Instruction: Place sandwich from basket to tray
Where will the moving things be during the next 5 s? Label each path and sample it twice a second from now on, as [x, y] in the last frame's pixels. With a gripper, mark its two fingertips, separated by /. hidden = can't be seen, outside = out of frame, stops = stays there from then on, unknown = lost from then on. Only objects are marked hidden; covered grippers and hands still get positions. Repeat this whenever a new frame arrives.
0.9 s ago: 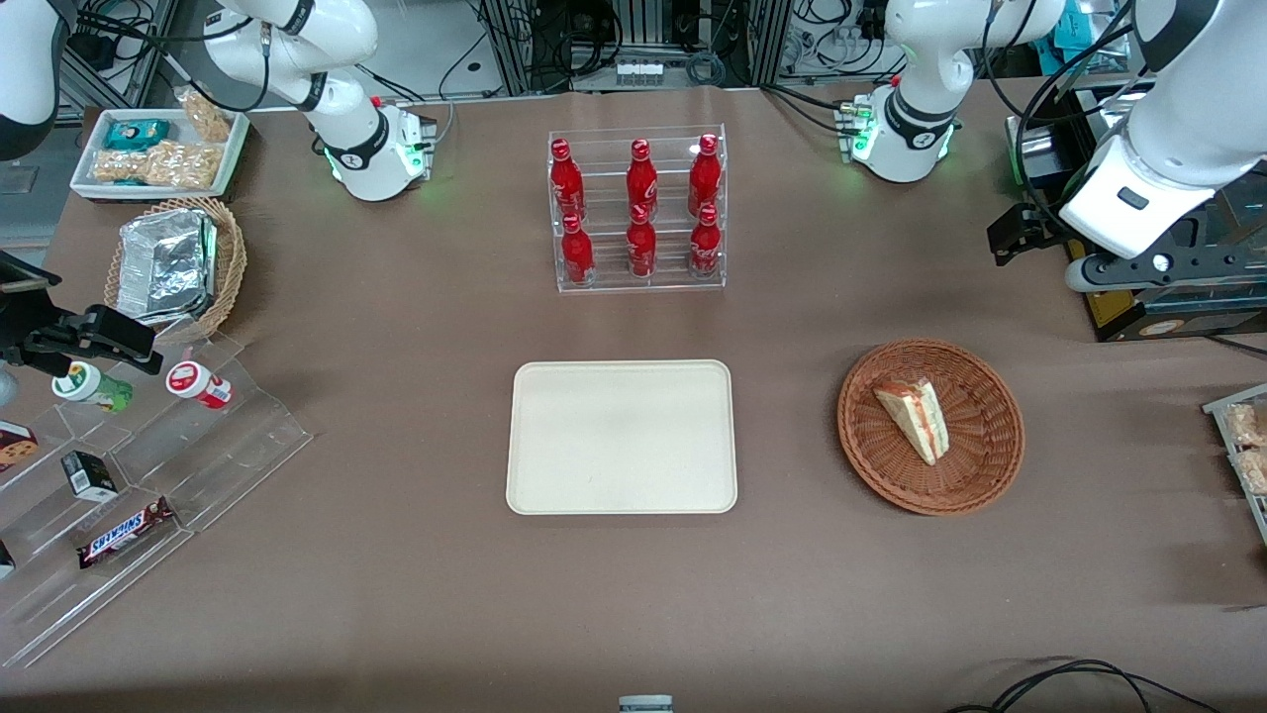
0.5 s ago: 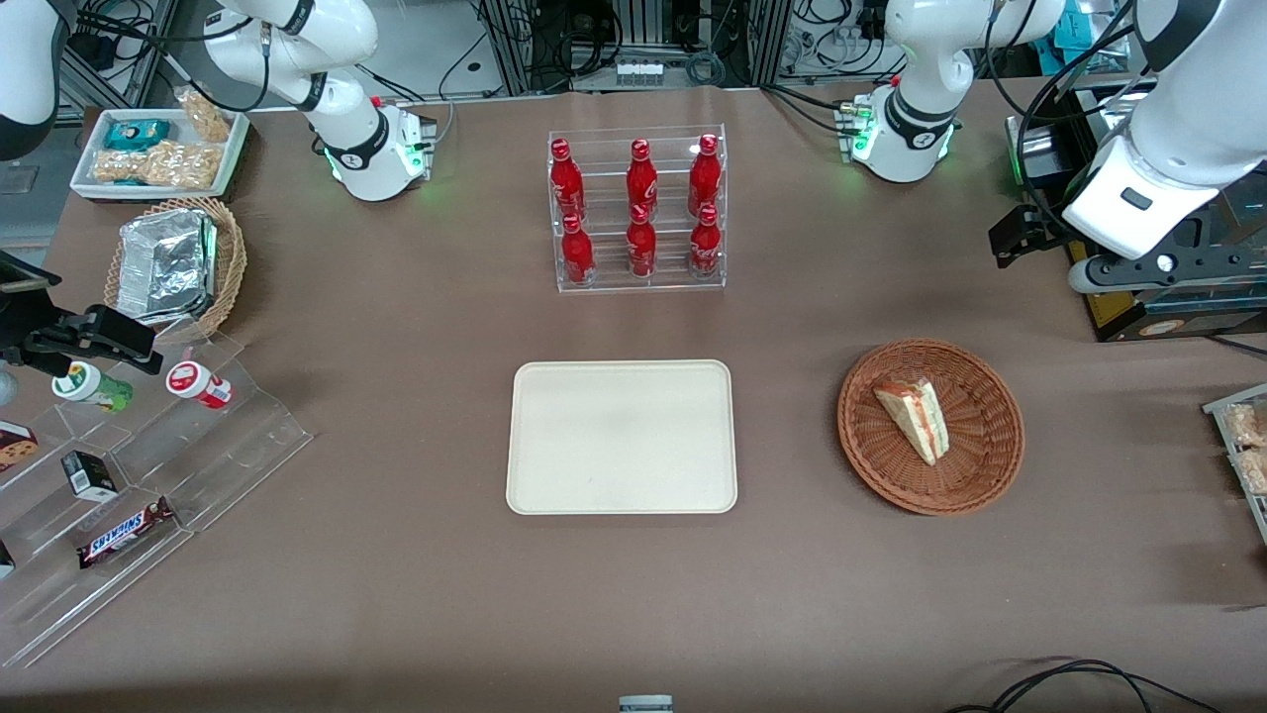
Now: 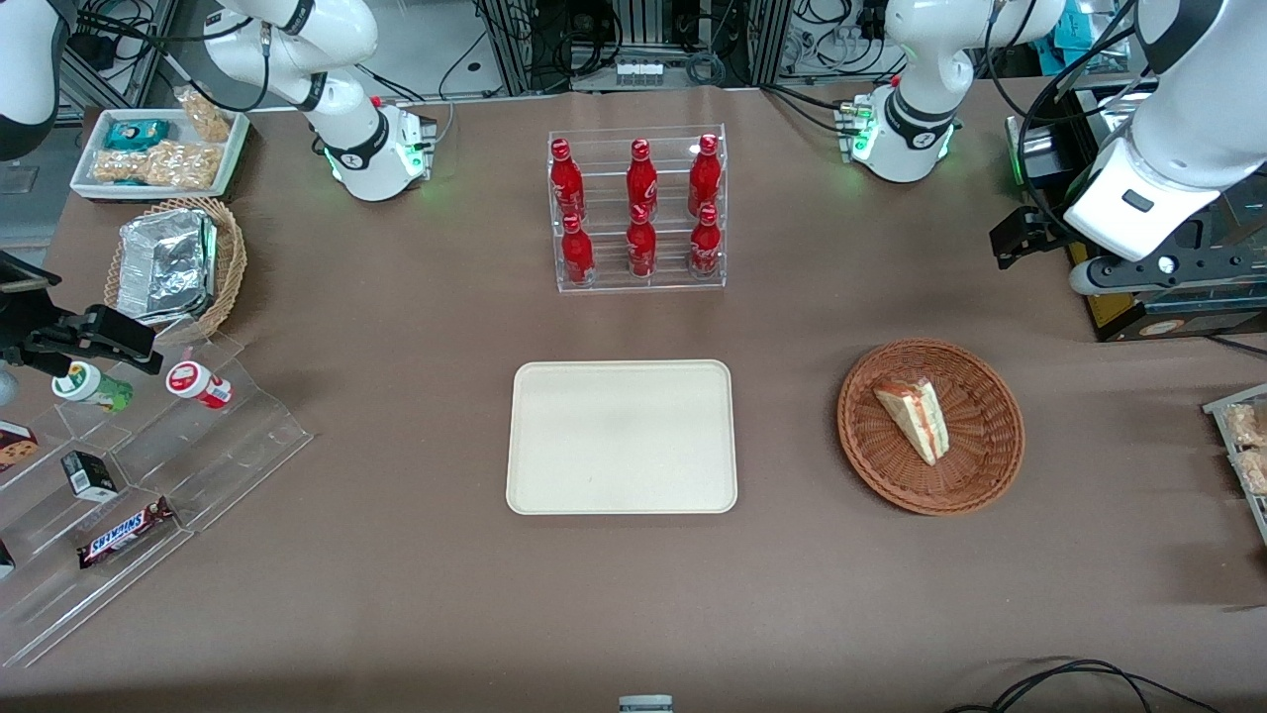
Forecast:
triangular sandwich: [915, 418] [915, 418] [915, 418] [915, 418] [915, 418] [915, 418] [915, 418] [913, 414] [834, 406] [705, 400] [641, 427]
gripper: [1005, 261]/[1086, 254] [1000, 262]/[1081, 255] [973, 289]/[1045, 275] [937, 376]/[990, 348] [930, 422]/[969, 388] [916, 431]/[954, 398] [893, 425]/[929, 397] [903, 416]/[917, 405] [853, 389]/[863, 386] [709, 381]/[718, 381] [633, 416]/[642, 415]

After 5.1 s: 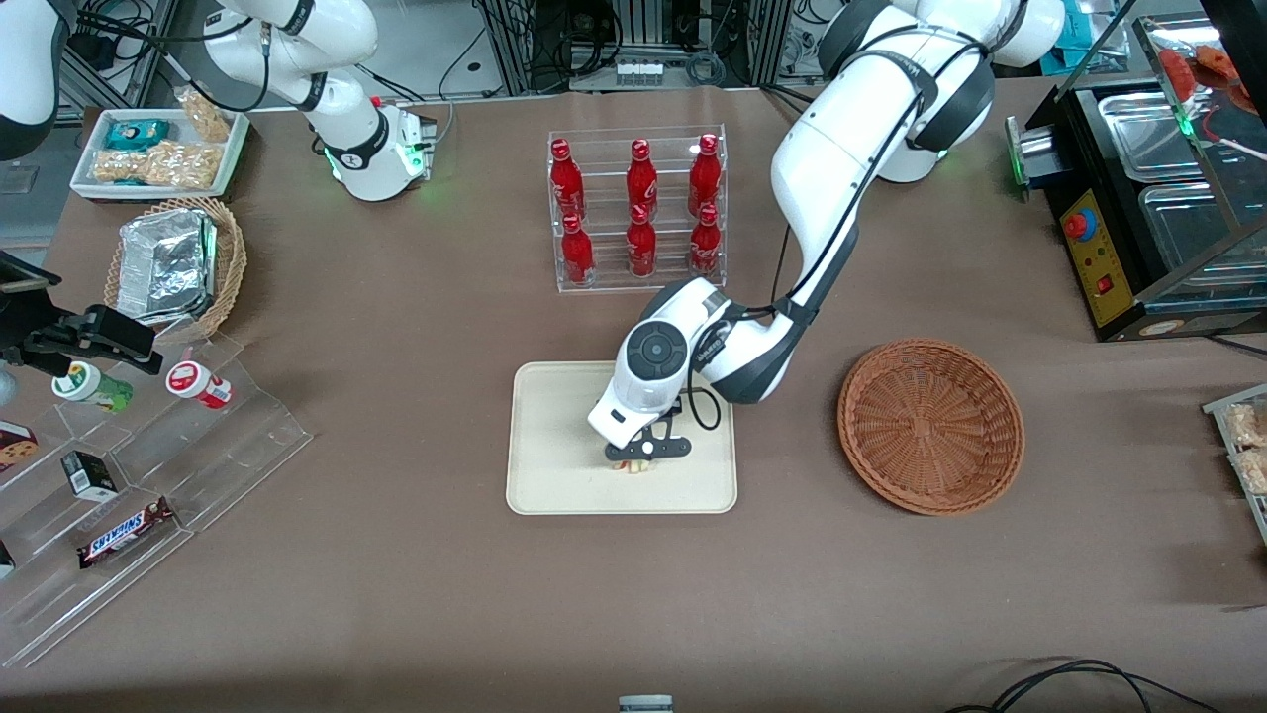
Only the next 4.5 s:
gripper: [632, 420]/[641, 419] [623, 427]/[645, 425] [623, 422]/[678, 412] [757, 361]/[823, 349] [954, 275]/[1030, 260] [1020, 278]/[1094, 258] [1029, 264]/[1104, 243] [1039, 260]/[1120, 245] [1026, 262]/[1107, 251] unknown

